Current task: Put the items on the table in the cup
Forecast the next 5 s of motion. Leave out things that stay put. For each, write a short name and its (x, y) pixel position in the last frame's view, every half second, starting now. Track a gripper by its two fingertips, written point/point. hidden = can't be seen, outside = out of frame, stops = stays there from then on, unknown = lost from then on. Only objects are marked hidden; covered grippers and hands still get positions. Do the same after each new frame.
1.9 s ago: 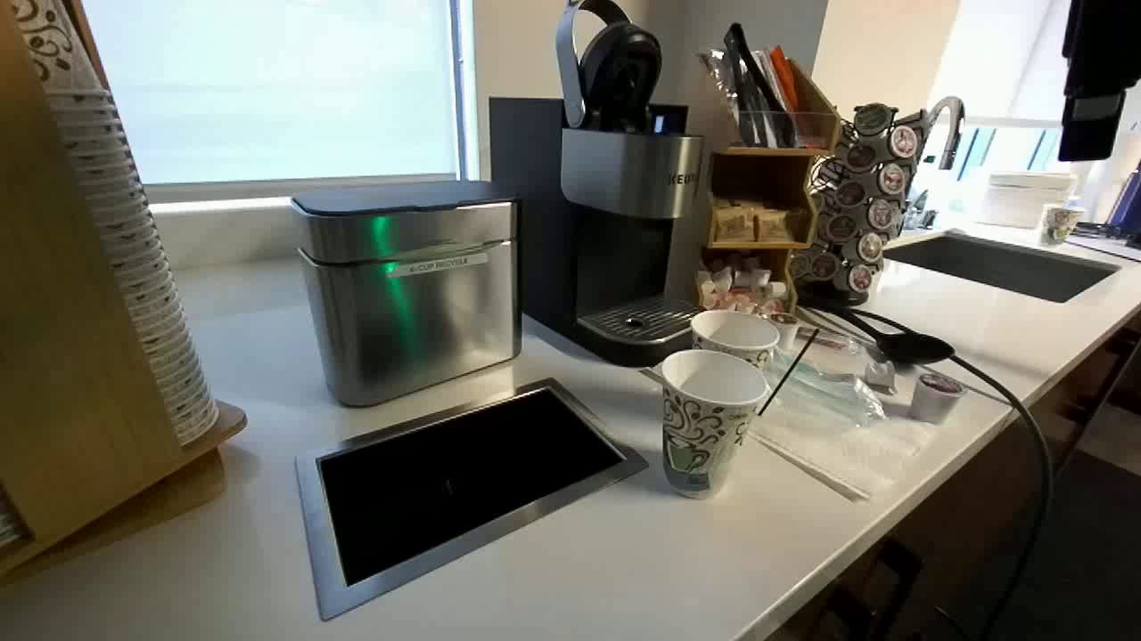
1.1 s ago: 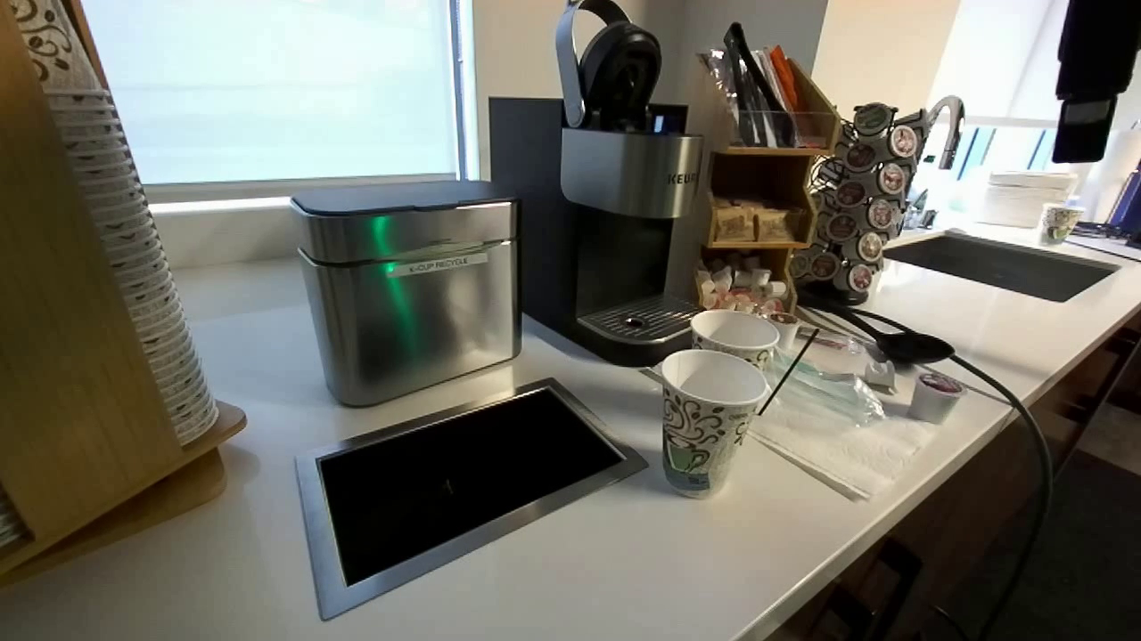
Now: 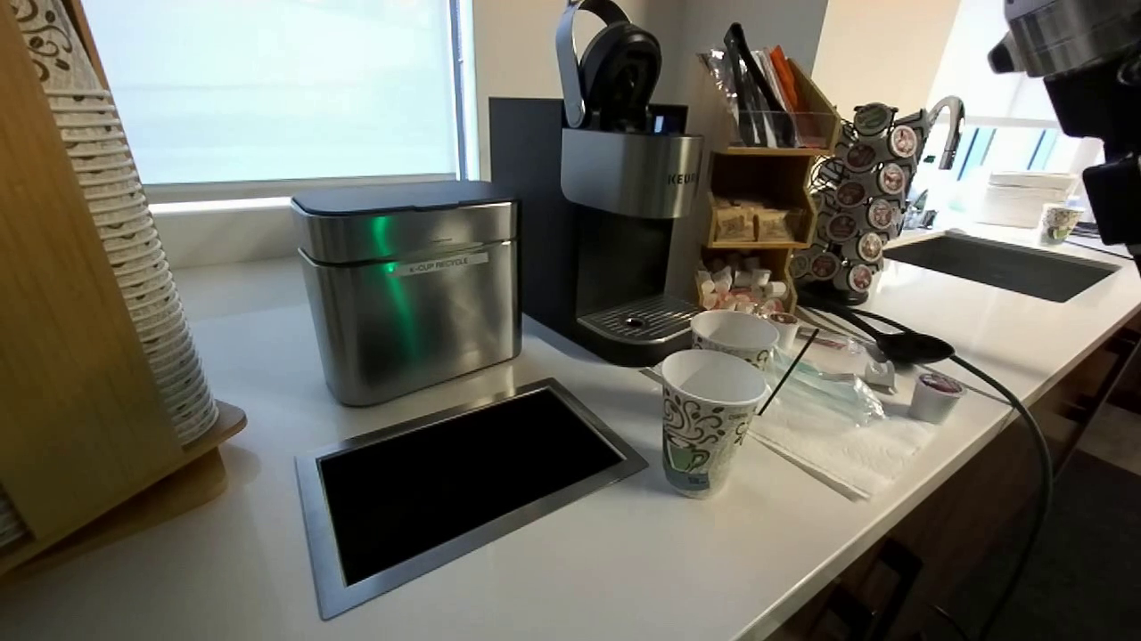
gripper: outside outside outside/(1139, 377) outside/(1117, 387) (1059, 361)/(1016, 378) (1018, 386)/(968, 404) (1011, 394)/(955, 411) (964, 382)/(899, 383) (954, 380)/(886, 377) (966, 378)/(897, 375) (969, 388)/(905, 386)

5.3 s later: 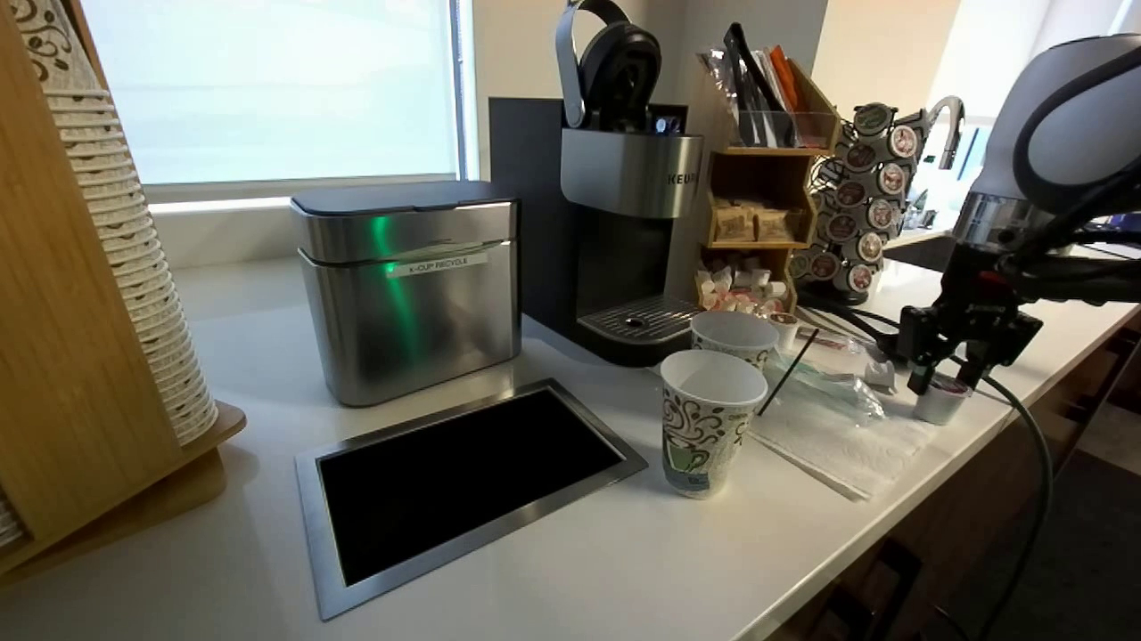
white coffee pod: (941, 399) (918, 351) (911, 265) (914, 251) (898, 272) (870, 298) (814, 317) (759, 337) (711, 352) (693, 354) hidden
gripper: (957, 393)/(917, 393) (941, 356)/(902, 352) (916, 257)/(887, 247) (923, 248)/(897, 238) (899, 231)/(880, 222) (878, 290)/(869, 295) (812, 324)/(793, 334) (787, 332)/(764, 342) (718, 331)/(686, 344) (715, 341)/(679, 357) (756, 312)/(694, 338)

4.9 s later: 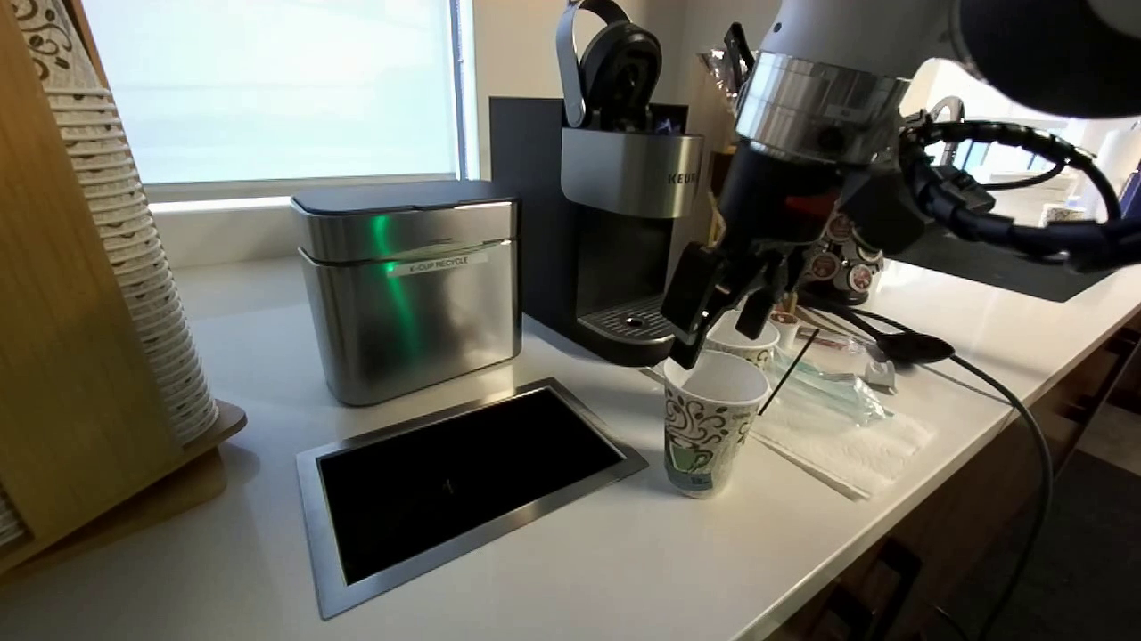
gripper: (740, 334)/(682, 361) (867, 252)/(803, 270) (944, 269)/(876, 287) (985, 322)/(904, 338) (990, 341)/(904, 354) (996, 369)/(908, 380) (994, 368)/(907, 379) (995, 367)/(908, 378) (986, 371)/(898, 375) (949, 359)/(869, 355) (937, 361)/(875, 356)

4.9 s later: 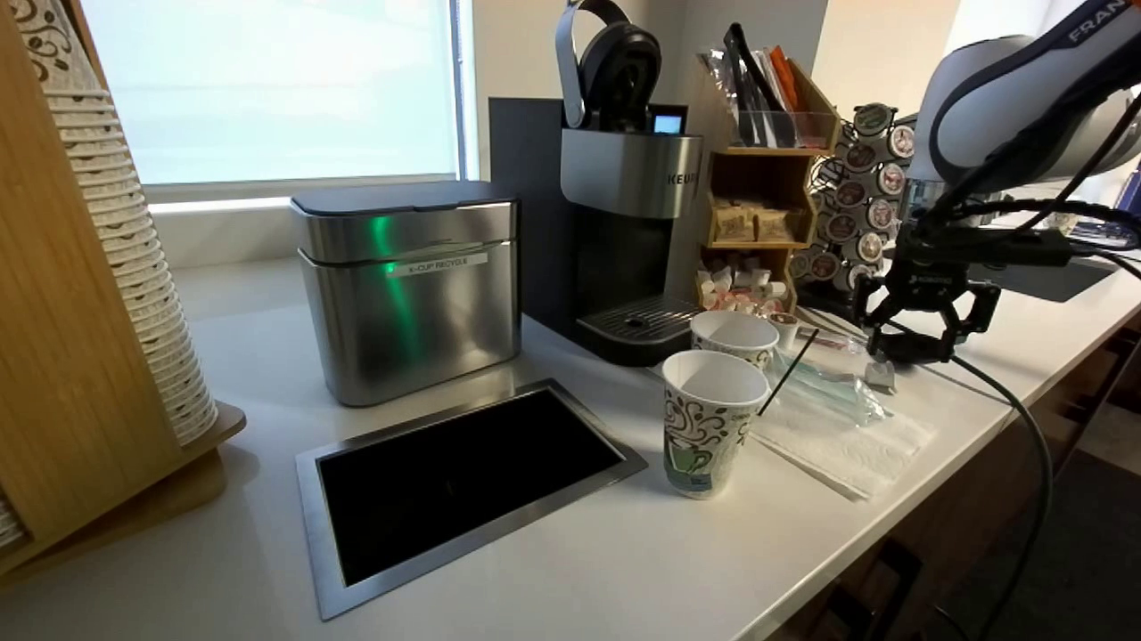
small white creamer cup: (879, 374) (884, 376) (883, 371) (893, 317) (909, 273) (913, 278) (876, 292) (792, 327) (743, 372) (724, 376) (718, 399)
gripper: (940, 359)/(873, 353) (908, 365)/(885, 363) (893, 361)/(892, 361) (889, 298)/(888, 298) (918, 251)/(917, 251) (924, 264)/(924, 264) (879, 264)/(878, 264) (796, 304)/(795, 304) (744, 344)/(743, 344) (732, 344)/(731, 344) (746, 338)/(707, 347)

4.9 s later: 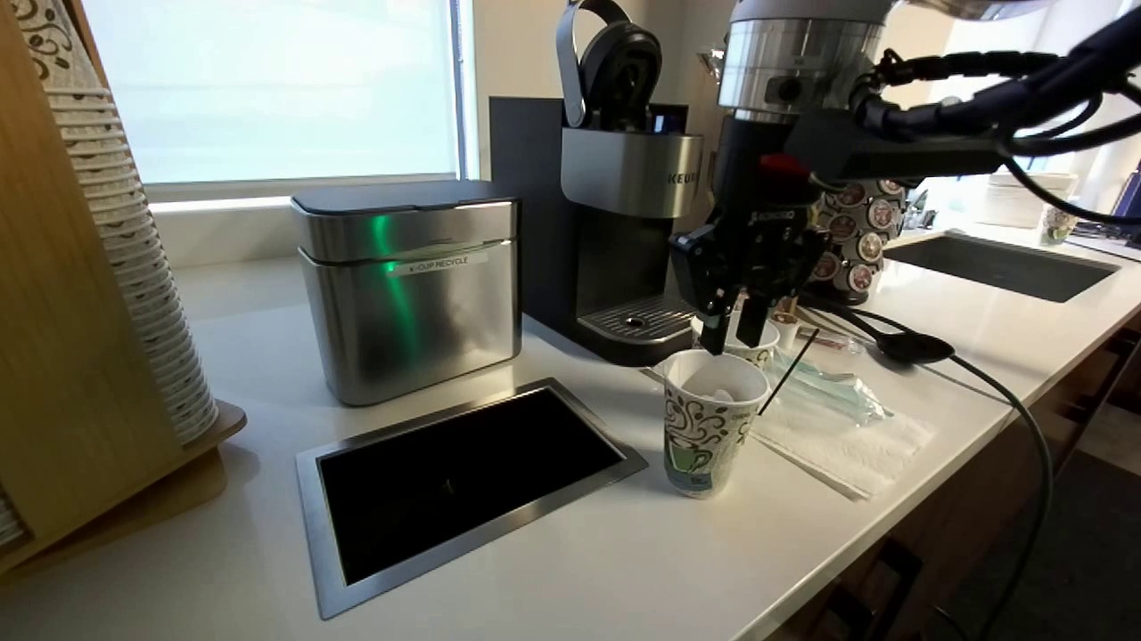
gripper: (743, 341)/(710, 348) (796, 295)/(718, 303) (892, 279)/(805, 284) (896, 284)/(809, 291) (918, 307)/(827, 309) (921, 310)/(829, 311) (894, 330)/(815, 328) (857, 346)/(811, 344) (822, 338)/(821, 338) (830, 278)/(830, 278) (895, 246)/(894, 246)

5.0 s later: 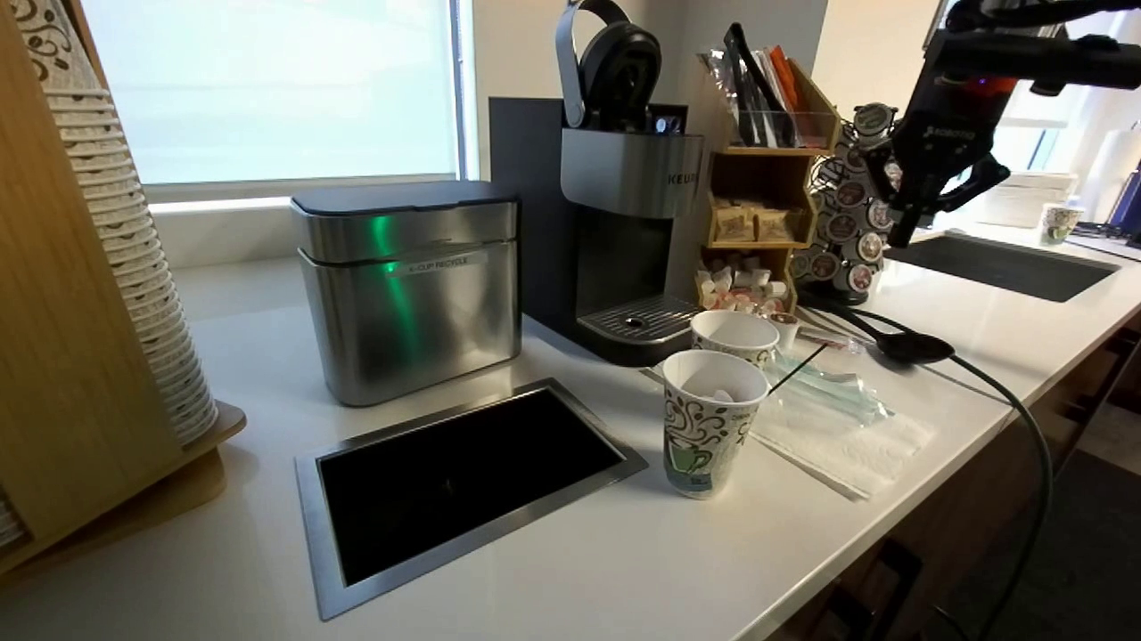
gripper: (895, 246)/(894, 246) (936, 282)/(932, 282) (960, 333)/(930, 333) (954, 335)/(908, 336) (911, 369)/(853, 372) (878, 345)/(816, 342) (867, 338)/(806, 333) (850, 346)/(800, 341) (832, 354)/(797, 352) (809, 360)/(798, 360) (811, 361)/(796, 360)

